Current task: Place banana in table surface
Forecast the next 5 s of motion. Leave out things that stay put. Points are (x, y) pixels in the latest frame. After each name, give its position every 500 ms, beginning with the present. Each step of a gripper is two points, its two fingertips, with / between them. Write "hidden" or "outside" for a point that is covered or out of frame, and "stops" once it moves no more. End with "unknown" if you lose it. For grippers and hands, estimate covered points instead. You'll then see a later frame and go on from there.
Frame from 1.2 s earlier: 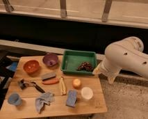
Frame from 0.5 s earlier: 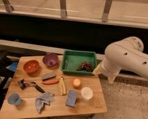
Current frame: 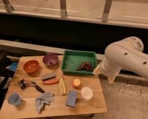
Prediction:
robot's right gripper: (95, 73)/(112, 82) (95, 73)/(112, 82) (95, 73)/(112, 82) (82, 74)/(99, 80) (70, 76)/(87, 79) (69, 77)/(86, 79) (55, 76)/(71, 76) (49, 79)/(64, 78) (49, 80)/(64, 79) (53, 81)/(67, 81) (55, 83)/(68, 83)

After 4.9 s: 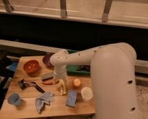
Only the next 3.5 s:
yellow banana: (63, 86) (62, 86) (61, 86) (61, 84) (61, 77) (60, 79) (59, 82) (58, 83)
robot's right gripper: (55, 83)/(69, 83) (54, 85)/(67, 85) (59, 87)/(65, 87) (62, 85)/(62, 85) (62, 79)/(63, 79) (62, 80)/(63, 80) (55, 84)/(64, 84) (51, 83)/(65, 83)

